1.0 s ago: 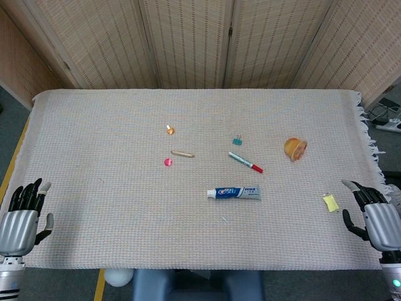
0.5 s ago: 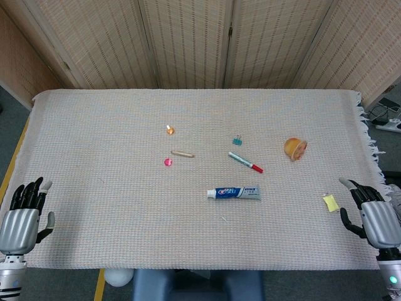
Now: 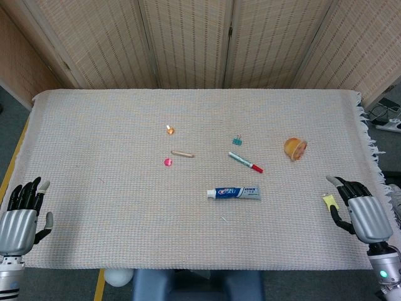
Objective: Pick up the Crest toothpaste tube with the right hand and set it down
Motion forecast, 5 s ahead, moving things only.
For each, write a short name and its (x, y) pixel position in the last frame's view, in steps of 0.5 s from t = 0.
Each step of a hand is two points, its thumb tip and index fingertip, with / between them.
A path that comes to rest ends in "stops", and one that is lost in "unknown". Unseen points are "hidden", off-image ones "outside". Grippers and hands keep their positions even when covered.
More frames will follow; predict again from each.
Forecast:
Crest toothpaste tube: (234, 193) (234, 193) (234, 193) (234, 193) (234, 193) (229, 190) (208, 189) (177, 190) (164, 186) (162, 189) (163, 192)
left robot hand: (49, 213)/(48, 182) (46, 216)/(44, 184) (44, 218)/(41, 187) (43, 218)/(40, 187) (41, 218)/(38, 187) (51, 214)/(49, 183) (87, 201)/(87, 168) (123, 195)/(121, 159) (135, 197)/(133, 160) (135, 195)/(133, 160) (134, 194)/(132, 160)
right robot hand: (332, 206)/(327, 177) (288, 203)/(278, 172) (251, 203)/(237, 174) (243, 201)/(232, 179) (238, 199)/(230, 182) (234, 196)/(225, 181) (217, 194)/(206, 179) (188, 194)/(176, 179) (175, 191)/(163, 174) (173, 194)/(161, 177) (173, 198)/(161, 182)

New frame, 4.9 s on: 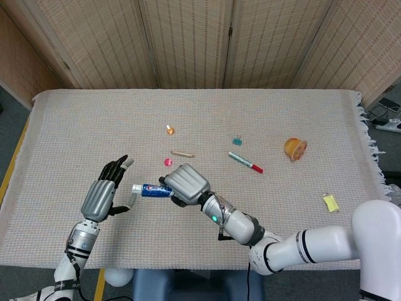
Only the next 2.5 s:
Crest toothpaste tube: (162, 191) (164, 194) (164, 197) (177, 195) (212, 194) (227, 197)
left robot hand: (135, 194)/(132, 160) (130, 190)/(131, 159) (130, 189)/(135, 160) (127, 192)/(133, 162) (111, 192)/(114, 162) (87, 190)/(86, 160)
right robot hand: (173, 198)/(160, 181) (175, 200)/(162, 183) (175, 202)/(162, 185) (187, 200)/(175, 184) (220, 199)/(207, 182) (250, 189)/(236, 166)

